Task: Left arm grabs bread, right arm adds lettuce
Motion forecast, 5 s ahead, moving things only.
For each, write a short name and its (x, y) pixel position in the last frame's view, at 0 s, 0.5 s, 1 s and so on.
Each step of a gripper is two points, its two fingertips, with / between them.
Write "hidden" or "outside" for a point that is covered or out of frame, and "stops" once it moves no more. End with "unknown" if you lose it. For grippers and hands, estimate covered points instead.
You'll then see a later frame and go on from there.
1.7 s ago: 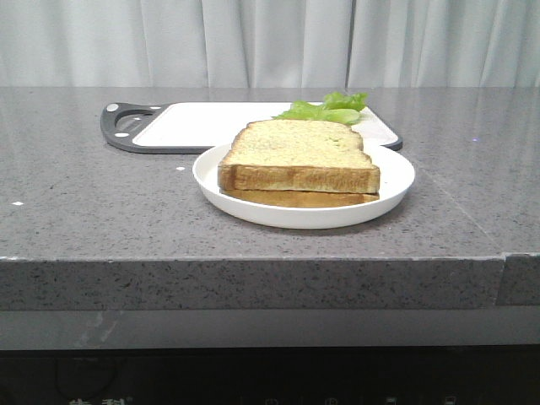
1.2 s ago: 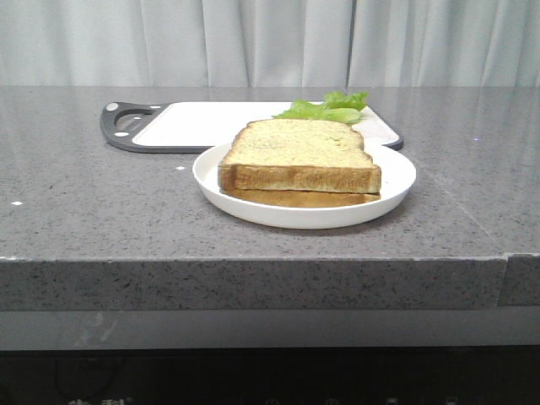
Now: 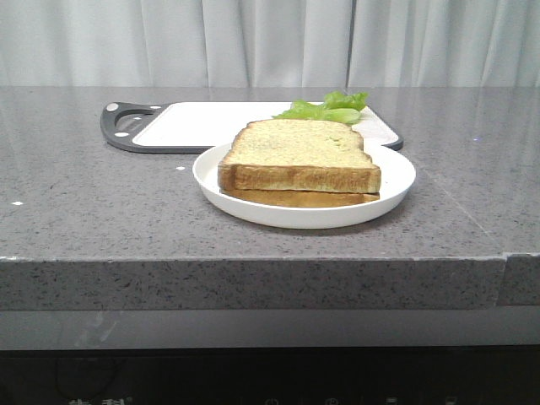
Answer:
slice of bread: (299, 156) (299, 156) (299, 156) (299, 156) (299, 156) (299, 155) (291, 135) (199, 19) (20, 52) (4, 21) (4, 21)
robot's left gripper: outside outside (182, 80)/(222, 70) (233, 132)/(273, 121) (237, 147)/(277, 137) (244, 151)/(272, 144) (254, 134)/(258, 133) outside outside outside outside

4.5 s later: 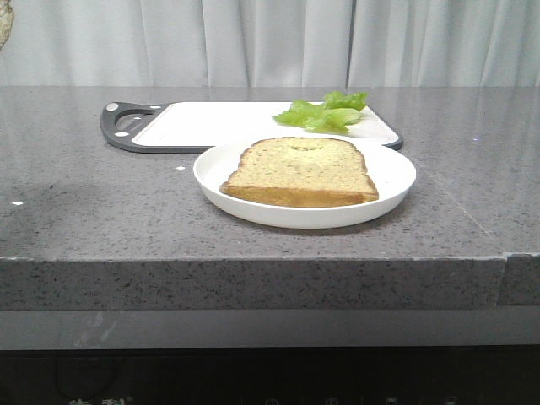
slice of bread: (4, 21) (4, 21) (4, 21) (4, 21) (4, 21) (4, 21) (4, 21) (4, 21) (98, 34) (194, 48) (277, 95)
green lettuce leaf: (325, 112) (325, 112) (325, 112) (323, 114) (313, 114) (309, 116) (305, 118) (301, 120) (292, 136) (283, 149) (280, 159)
robot's left gripper: outside outside outside outside outside outside outside outside outside outside (250, 46)/(253, 43)
robot's right gripper: outside outside (330, 54)/(359, 64) (316, 105)/(342, 113) (326, 111)/(329, 111) outside (317, 50)/(321, 53) (316, 114)/(320, 116) (301, 101)/(340, 121) outside/(461, 16) outside

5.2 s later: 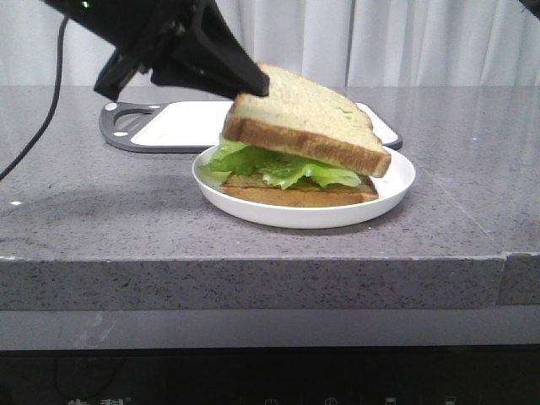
robot's left gripper: (256, 92)/(259, 89) (239, 106)/(272, 80) outside outside outside outside outside outside outside outside outside

